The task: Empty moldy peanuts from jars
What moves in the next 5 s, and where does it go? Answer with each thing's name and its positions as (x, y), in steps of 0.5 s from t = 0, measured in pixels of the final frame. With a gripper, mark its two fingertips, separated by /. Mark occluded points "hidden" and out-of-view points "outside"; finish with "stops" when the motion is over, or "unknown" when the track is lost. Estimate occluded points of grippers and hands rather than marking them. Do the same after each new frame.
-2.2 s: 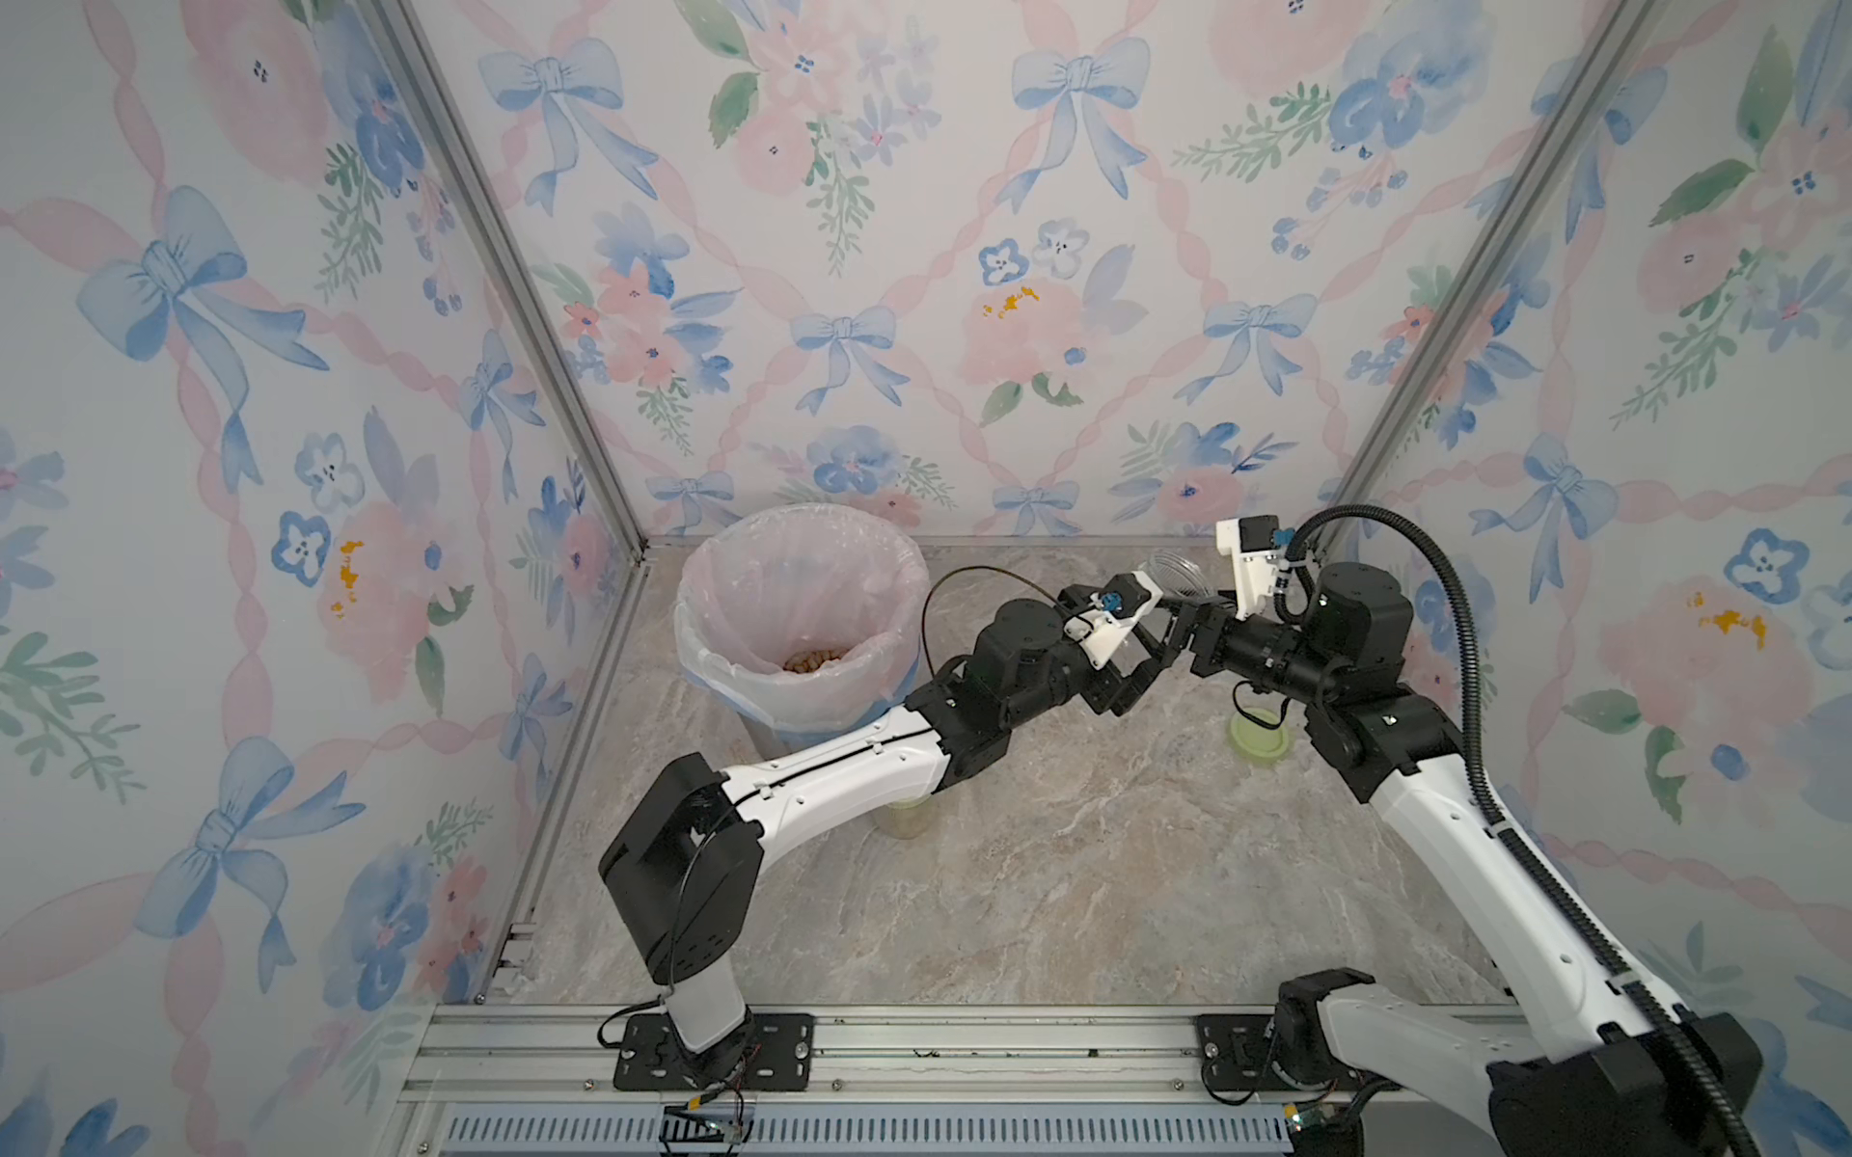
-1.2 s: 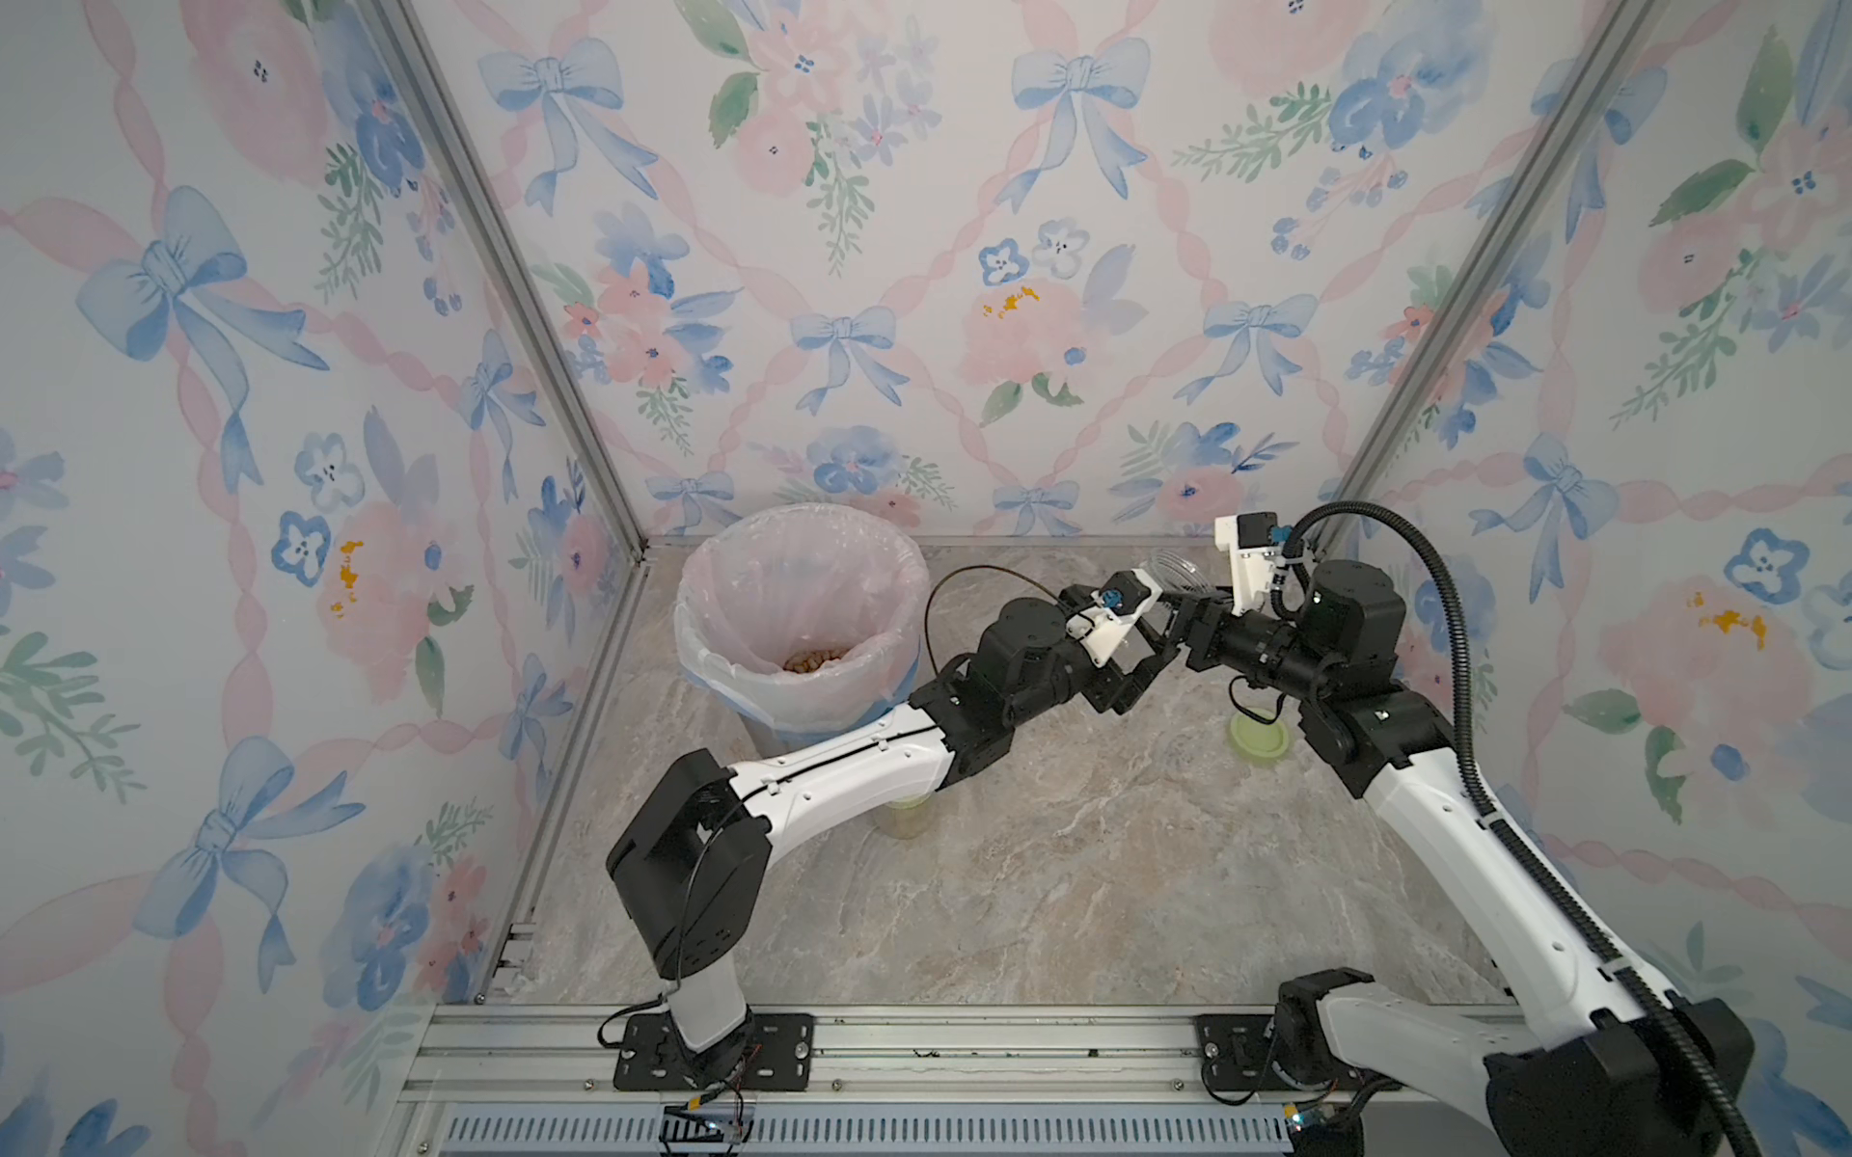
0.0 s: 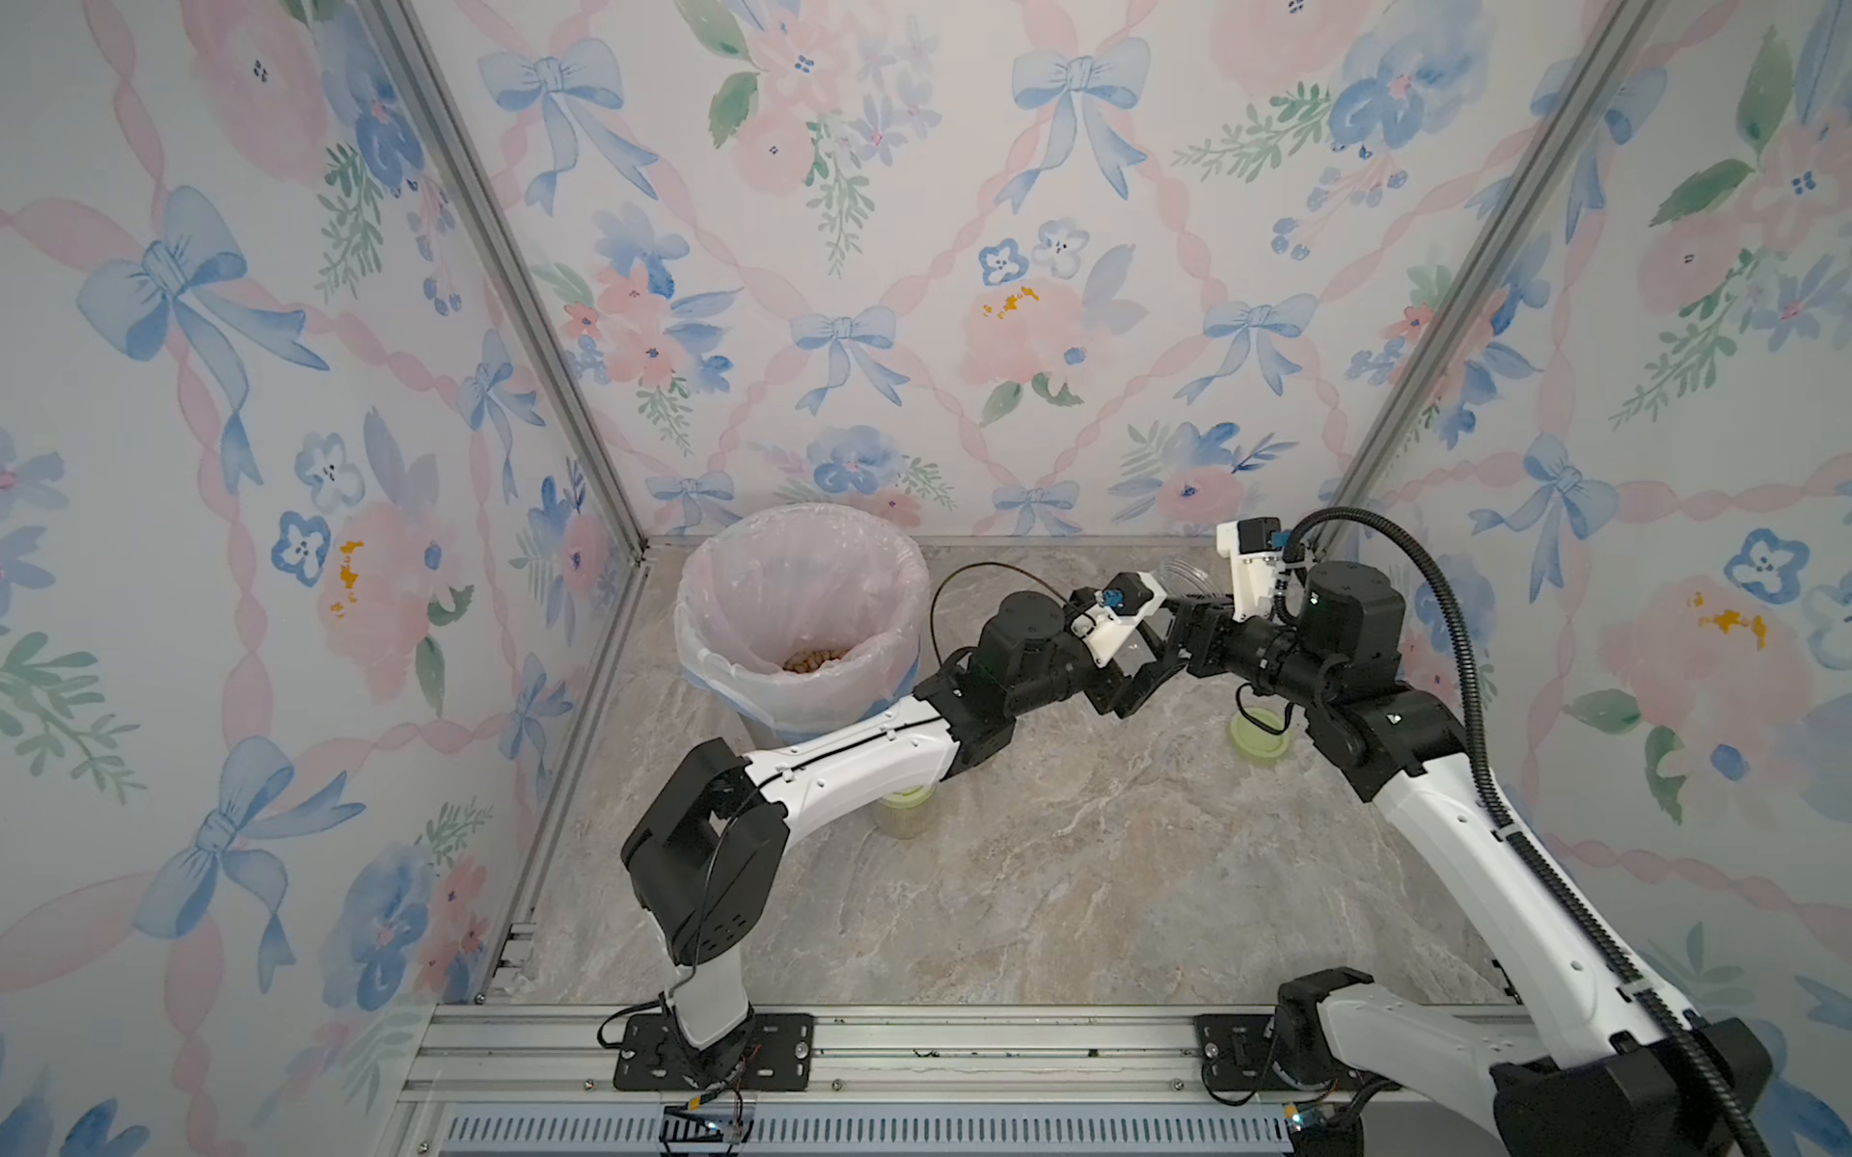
empty clear jar: (1178, 602) (1185, 603) (1192, 605) (1201, 605) (1205, 612) (1201, 628) (1140, 662) (1108, 668) stops
robot's left gripper: (1143, 607)/(1186, 665) (1156, 602)/(1197, 660) (1162, 599)/(1209, 671) (1171, 596)/(1219, 667) (1164, 609)/(1212, 680) (1087, 679)/(1133, 747) (1012, 693)/(1069, 761) (966, 707)/(1028, 771) stops
robot's right gripper: (1127, 605)/(1173, 601) (1135, 599)/(1184, 595) (1139, 602)/(1191, 595) (1151, 600)/(1204, 596) (1168, 597)/(1225, 595) (1177, 616)/(1239, 617) (1120, 659)/(1182, 659) (1090, 668)/(1149, 668) (1070, 648)/(1127, 651) (1061, 651)/(1123, 654) (1060, 664)/(1127, 666)

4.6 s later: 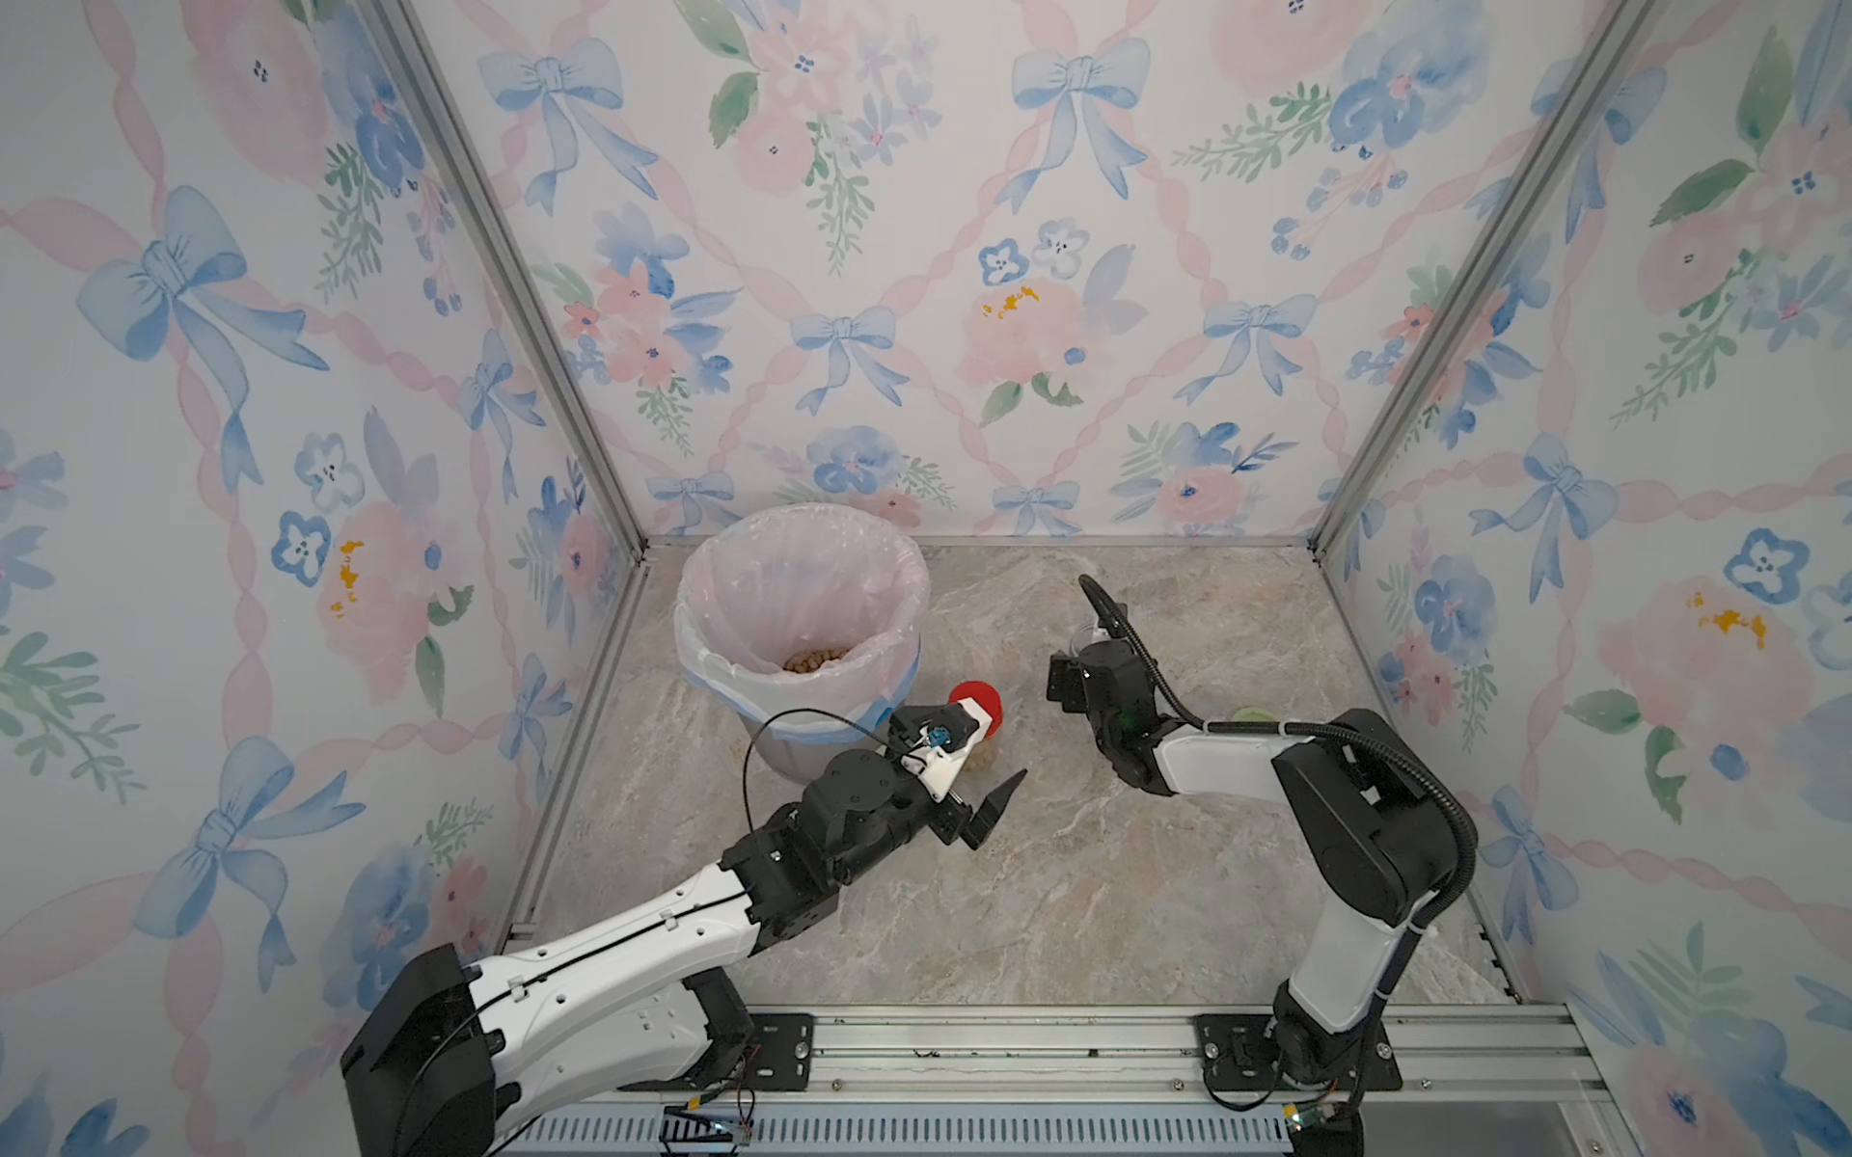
robot's left gripper: (959, 708)/(1022, 772) (954, 707)/(1018, 771) (947, 701)/(1012, 764) (916, 671)/(993, 724) (832, 649)/(919, 677) (839, 638)/(924, 666) (837, 642)/(922, 670) (804, 641)/(890, 657) (788, 657)/(873, 665) stops
robot's right gripper: (1059, 655)/(1123, 657) (1062, 663)/(1129, 665) (1068, 653)/(1137, 655) (1049, 667)/(1125, 655) (960, 795)/(1022, 748) (909, 812)/(965, 760) (884, 815)/(940, 763) (874, 813)/(931, 762) (864, 807)/(922, 757) (861, 799)/(916, 755) (867, 791)/(916, 753)

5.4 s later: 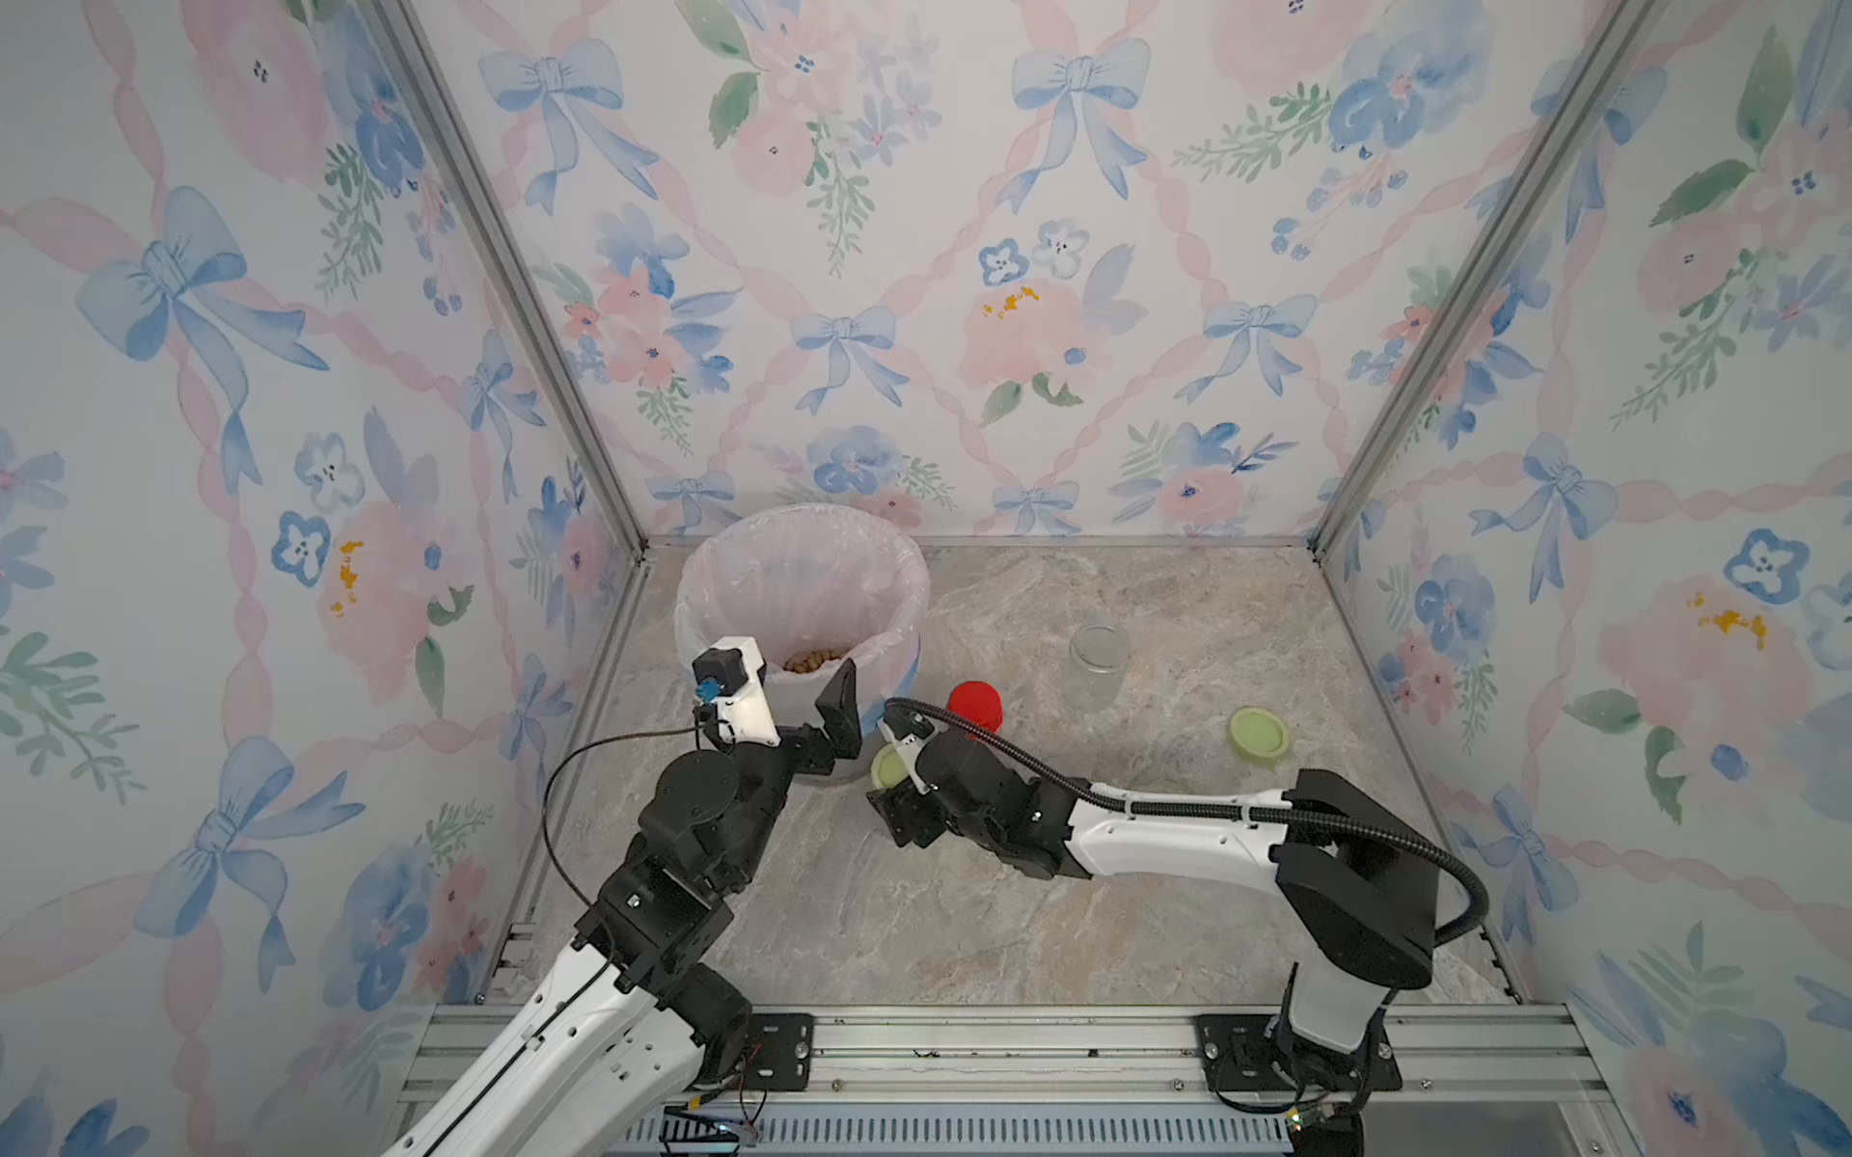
peanut jar with green lid: (906, 790) (929, 775) (979, 749) (1025, 716) (1071, 684) stops
robot's left gripper: (765, 661)/(851, 663) (780, 658)/(864, 666) (832, 629)/(913, 666) (979, 665)/(1028, 739) (1017, 682)/(1058, 758) (1032, 667)/(1073, 743) (1040, 656)/(1082, 733) (1043, 659)/(1084, 734) stops
robot's right gripper: (871, 793)/(921, 755) (895, 778)/(947, 738) (973, 726)/(1032, 690) (1048, 669)/(1112, 648) (1051, 666)/(1113, 651) (1050, 663)/(1111, 651) (1047, 659)/(1105, 649) stops

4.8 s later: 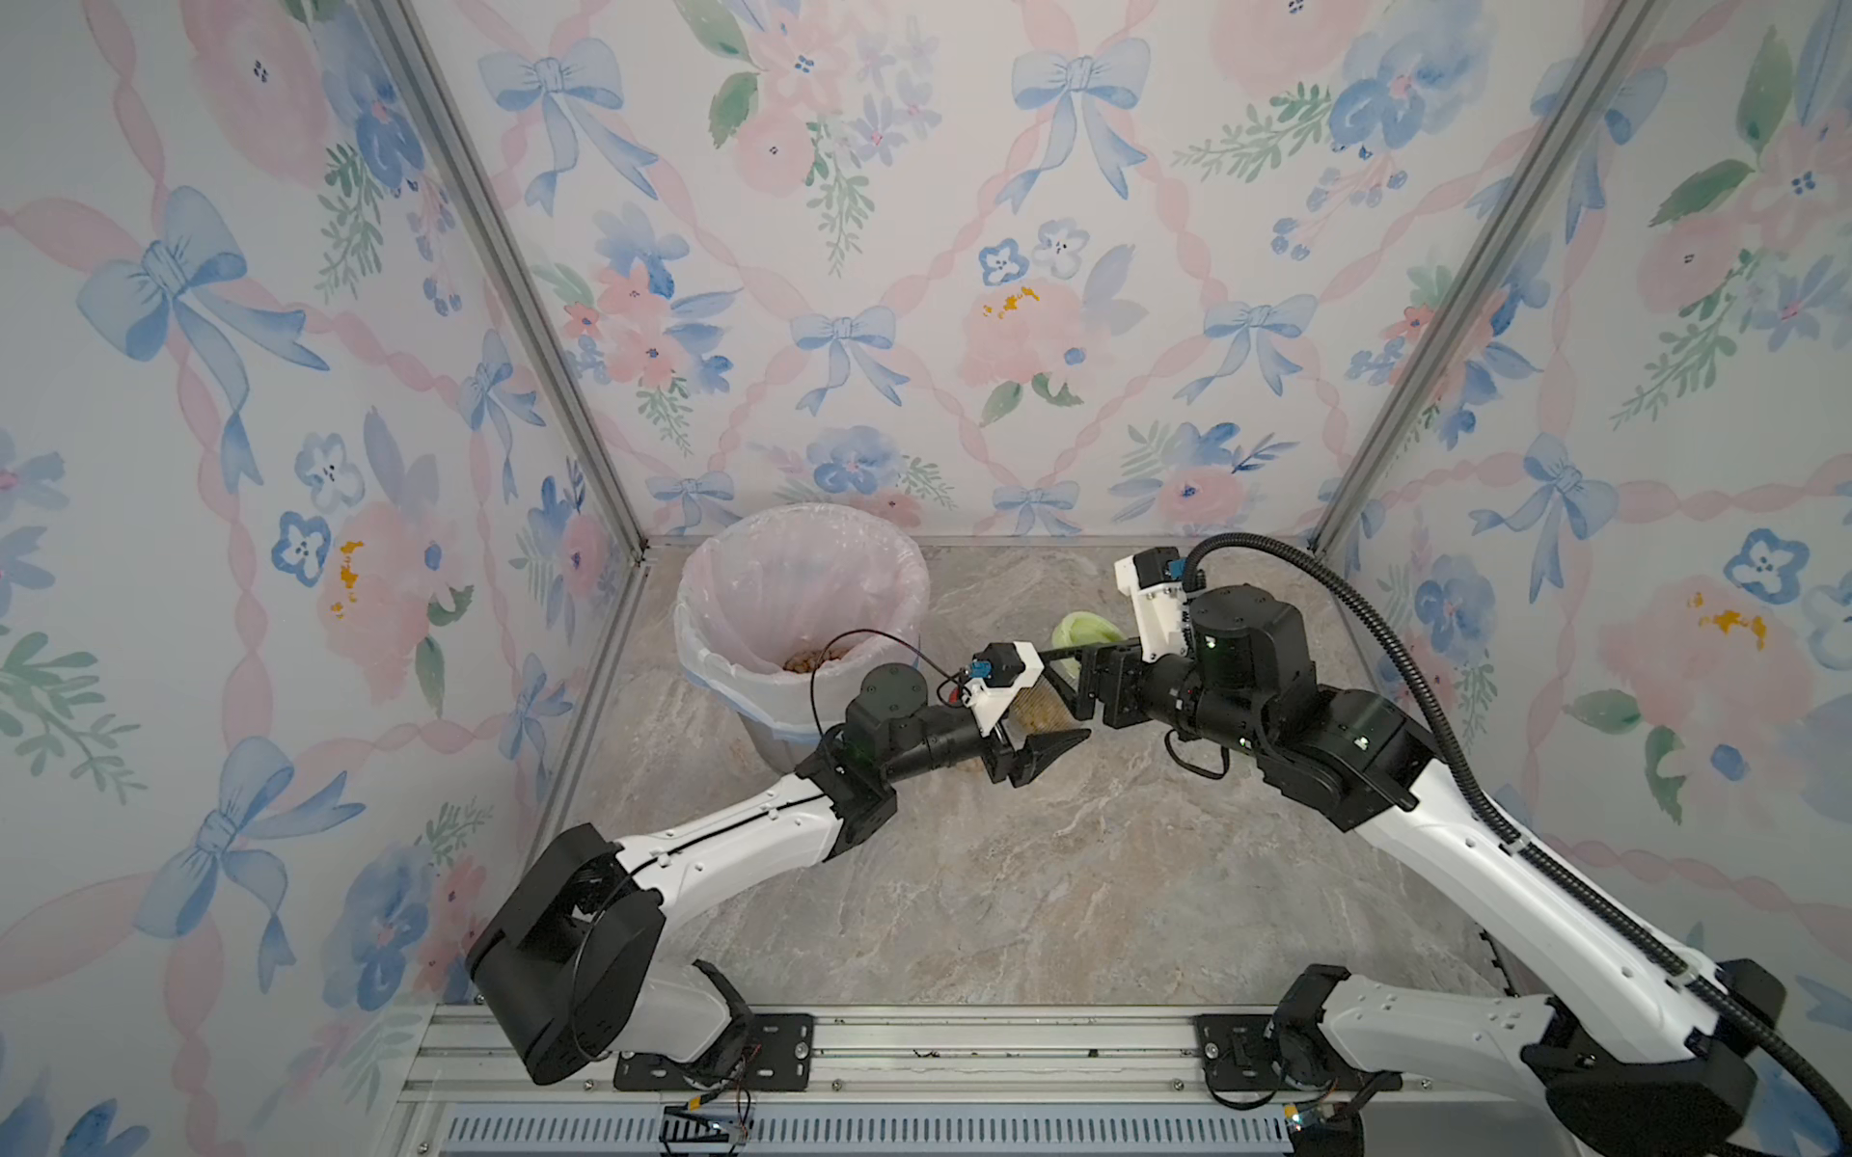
robot's left gripper: (1053, 670)/(1085, 732) (1052, 670)/(1084, 732) (1049, 668)/(1082, 730) (1048, 673)/(1081, 735) (1047, 677)/(1078, 740) (1045, 680)/(1076, 743) (1034, 671)/(1068, 736) (1010, 658)/(1048, 722) stops
robot's right gripper: (1040, 659)/(1096, 650) (1039, 660)/(1095, 651) (1035, 658)/(1092, 648) (1028, 652)/(1093, 640) (1037, 634)/(1103, 622) (1048, 625)/(1115, 615) (1088, 599)/(1156, 598) (1096, 636)/(1150, 656) (1056, 631)/(1113, 651) (1042, 644)/(1102, 658) (1047, 659)/(1101, 660)

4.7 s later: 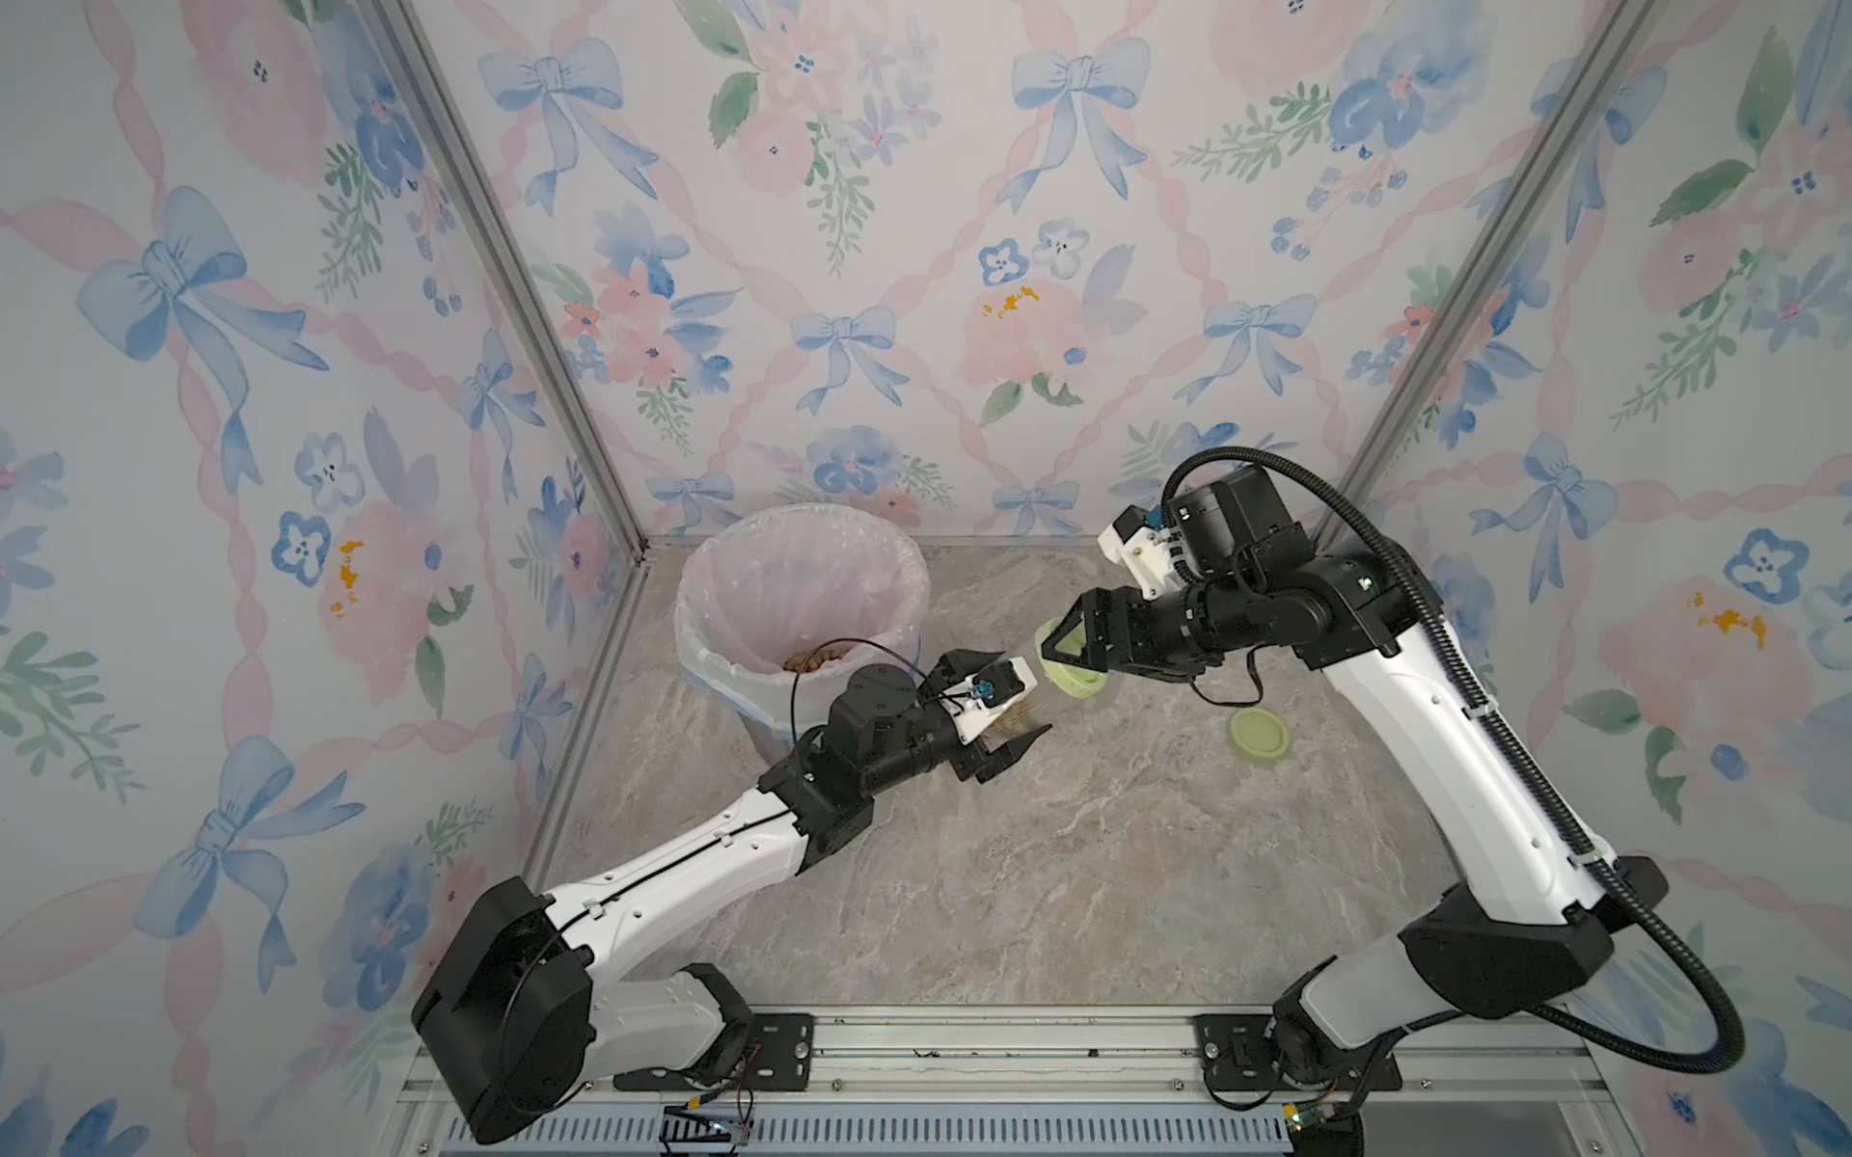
robot's right gripper: (1045, 651)/(1103, 661) (1049, 674)/(1098, 658) (1044, 705)/(1070, 647) (1049, 701)/(1074, 638) (1057, 700)/(1078, 634) (1077, 648)/(1110, 593) (1093, 611)/(1148, 616) (1067, 628)/(1136, 646) (1052, 631)/(1125, 648) (1044, 633)/(1118, 649) (1040, 640)/(1115, 655)

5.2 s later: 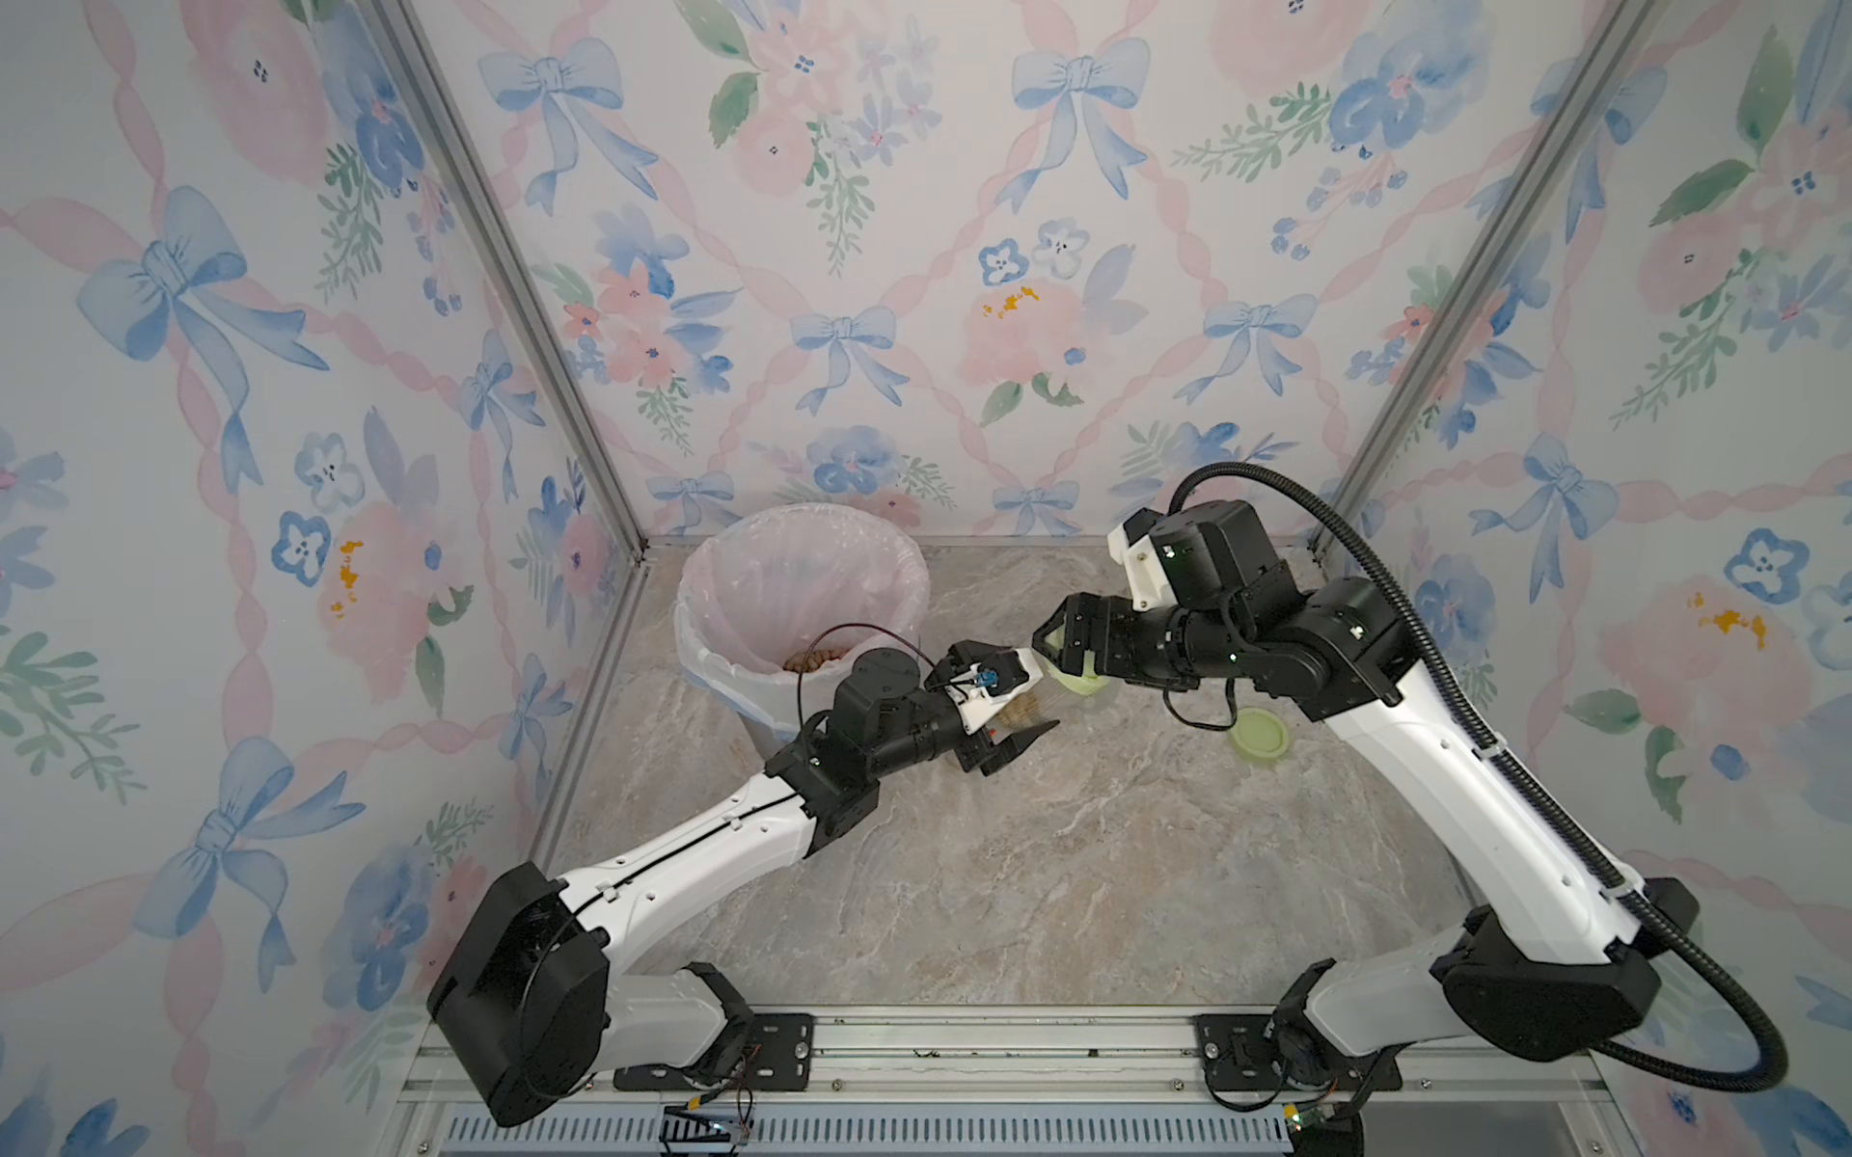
robot's right gripper: (1035, 640)/(1106, 654) (1033, 648)/(1093, 651) (1036, 688)/(1079, 648) (1043, 691)/(1065, 641) (1041, 700)/(1059, 646) (1031, 711)/(1049, 651) (1037, 705)/(1057, 644) (1055, 699)/(1076, 636) (1066, 687)/(1089, 627) (1101, 639)/(1137, 592) (1092, 644)/(1156, 659)

